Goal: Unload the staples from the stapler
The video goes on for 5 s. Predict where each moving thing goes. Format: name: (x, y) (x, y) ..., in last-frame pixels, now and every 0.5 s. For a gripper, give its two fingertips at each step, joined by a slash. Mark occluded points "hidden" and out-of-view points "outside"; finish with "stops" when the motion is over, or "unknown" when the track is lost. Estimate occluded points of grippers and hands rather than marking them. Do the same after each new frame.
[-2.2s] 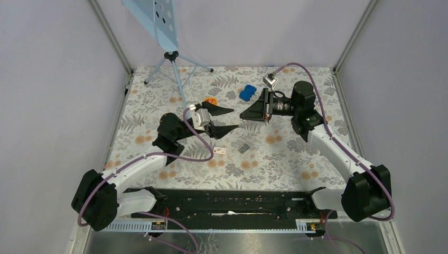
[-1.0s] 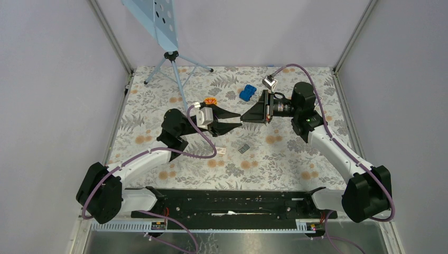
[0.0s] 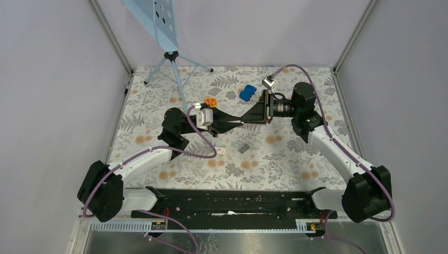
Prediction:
left gripper: (243, 119)/(244, 123) (245, 124)/(240, 131) (248, 130)/(236, 138) (249, 135)/(238, 141) (248, 140)/(243, 141) (246, 145)/(243, 147) stops
right gripper: (241, 118)/(242, 121) (253, 119)/(259, 123) (265, 120)/(275, 125) (273, 123)/(286, 128) (280, 130)/(293, 134) (285, 133)/(300, 142) (283, 135)/(298, 145) (281, 136)/(296, 146) stops

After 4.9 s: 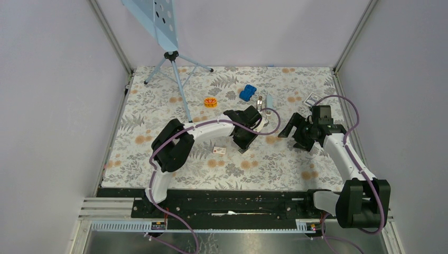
left gripper: (246, 149)/(242, 149) (246, 149)/(242, 149) (244, 147)/(239, 148) (235, 143)/(230, 144) (226, 139)/(221, 141) (216, 134)/(212, 137) stops
right gripper: (279, 136)/(293, 147) (278, 137)/(293, 147) (274, 137)/(289, 147) (266, 139)/(279, 145) (257, 141)/(269, 144) (248, 143)/(259, 143) (246, 142)/(257, 141) stops

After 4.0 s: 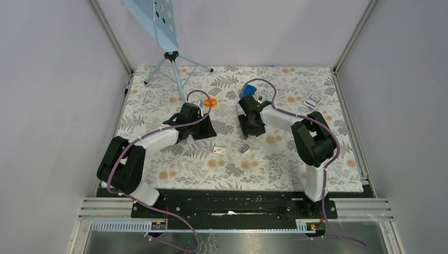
left gripper: (216, 134)/(211, 137) (217, 135)/(212, 138) (217, 136)/(212, 139) (217, 137)/(213, 140) (217, 137)/(213, 140) (218, 138)/(214, 141) (218, 139)/(214, 142) (218, 140)/(214, 143) stops
right gripper: (245, 138)/(256, 136) (245, 139)/(256, 137) (245, 140)/(255, 138) (245, 141)/(255, 139) (244, 142)/(254, 139) (244, 143)/(253, 140) (244, 144)/(253, 141) (244, 145)/(252, 142) stops

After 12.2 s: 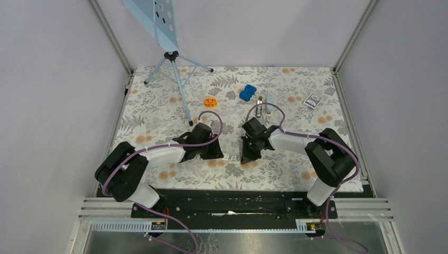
left gripper: (223, 154)/(222, 159) (223, 154)/(222, 159) (223, 154)/(222, 159) (223, 154)/(222, 159) (223, 154)/(222, 159) (223, 154)/(222, 159) (223, 154)/(222, 159) (226, 151)/(223, 154) (225, 147)/(220, 150) (223, 140)/(219, 143) (225, 143)/(221, 145)
right gripper: (242, 163)/(243, 156) (236, 164)/(239, 157) (232, 166)/(234, 158) (230, 166)/(232, 158) (230, 163)/(233, 156) (235, 163)/(237, 156) (246, 163)/(247, 156) stops

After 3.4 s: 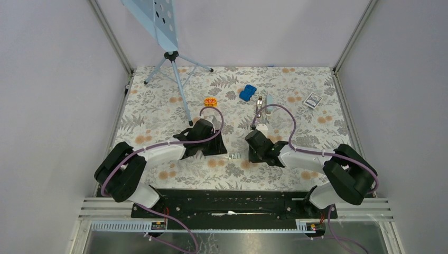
left gripper: (227, 152)/(223, 154) (225, 148)/(221, 151) (223, 141)/(219, 144) (225, 141)/(220, 143) (227, 147)/(222, 149) (227, 149)/(223, 150) (226, 149)/(222, 151) (225, 147)/(221, 148) (222, 140)/(218, 142) (212, 138)/(208, 142) (211, 140)/(206, 143)
right gripper: (249, 161)/(250, 155) (249, 161)/(250, 155) (248, 161)/(249, 155) (248, 161)/(249, 154) (248, 161)/(249, 154) (246, 160)/(247, 154) (247, 157)/(248, 151) (247, 152)/(252, 151) (244, 148)/(258, 154) (242, 161)/(257, 162) (240, 163)/(255, 164)

